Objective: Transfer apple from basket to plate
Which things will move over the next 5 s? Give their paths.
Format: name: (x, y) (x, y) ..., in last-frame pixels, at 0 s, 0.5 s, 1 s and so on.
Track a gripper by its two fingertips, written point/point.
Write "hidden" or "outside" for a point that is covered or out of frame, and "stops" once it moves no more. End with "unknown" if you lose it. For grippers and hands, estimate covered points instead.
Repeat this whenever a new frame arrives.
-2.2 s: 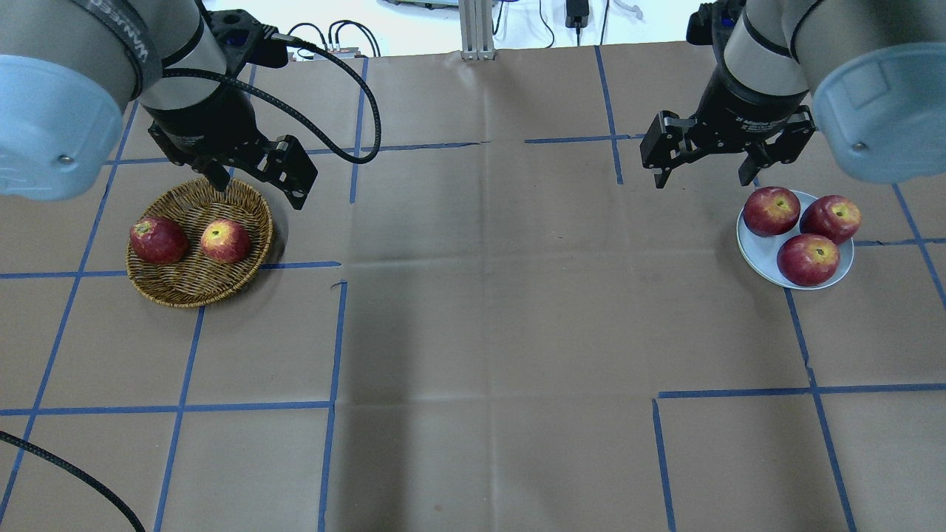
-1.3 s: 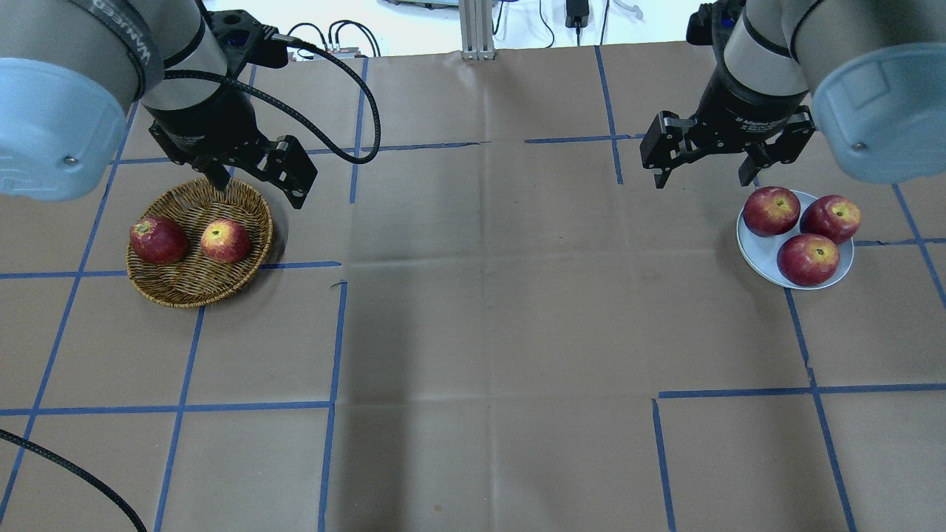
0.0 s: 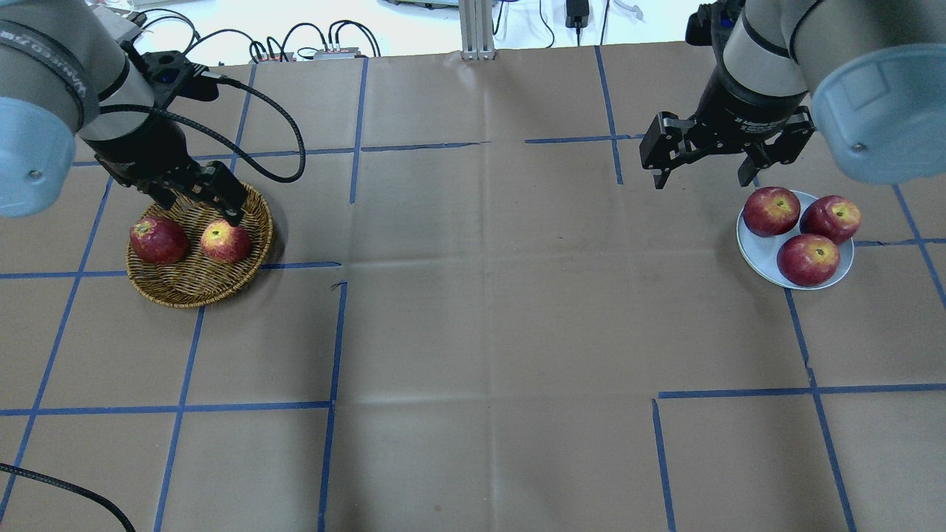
red-yellow apple: (223, 241) (223, 241) (223, 241) (223, 241) (223, 241) (257, 233) (354, 232) (451, 231) (481, 236) stops
robot's left gripper: (176, 204)/(238, 219) (174, 207)/(223, 222) (193, 221)/(235, 234) (201, 234)/(241, 246) (216, 240)/(247, 249) (233, 220)/(258, 226) (346, 202)/(376, 205) (449, 225)/(477, 227) (470, 235)/(497, 236) (471, 235)/(501, 237) (453, 214)/(506, 216)

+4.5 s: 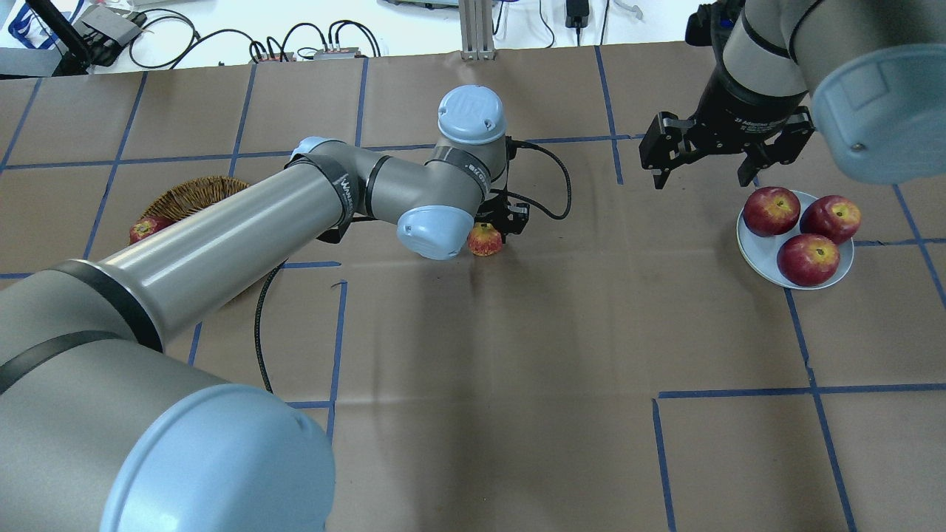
red-yellow apple: (485, 235) (485, 234) (486, 233) (486, 232) (486, 232) (486, 232) (486, 232) (487, 234) (491, 225) (502, 201) (629, 174)
robot's left gripper: (471, 235)/(500, 237) (454, 216)/(507, 218) (381, 168)/(446, 172) (258, 165)/(332, 174) (244, 182)/(317, 190) (248, 184)/(320, 192) (249, 182)/(321, 190) (241, 174)/(313, 183) stops
robot's right gripper: (661, 182)/(738, 180) (661, 181)/(738, 180) (659, 181)/(736, 179) (643, 173)/(719, 172) (535, 187)/(602, 186) (476, 210)/(533, 209) (467, 227)/(519, 225) (467, 238)/(517, 235) (478, 237)/(506, 236) (489, 202)/(520, 201) (608, 166)/(643, 164)

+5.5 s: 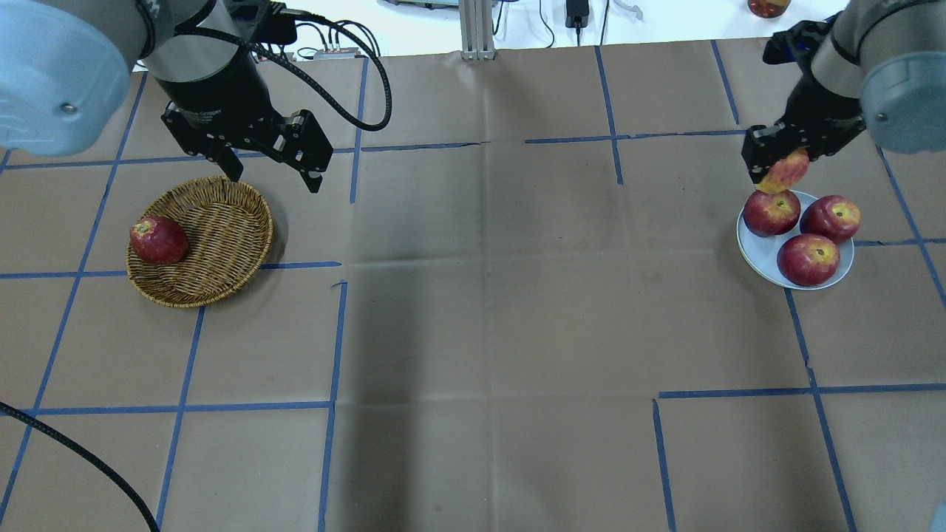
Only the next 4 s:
red-yellow apple: (782, 168) (809, 194) (828, 213) stops
robot's right gripper: (752, 175)/(787, 169) (819, 208)/(851, 200) (808, 219)/(839, 212) (802, 213)/(855, 201) (806, 187)/(864, 172) (767, 166)/(837, 158) (693, 182)/(770, 182) (661, 182)/(739, 180) (670, 176)/(748, 173)

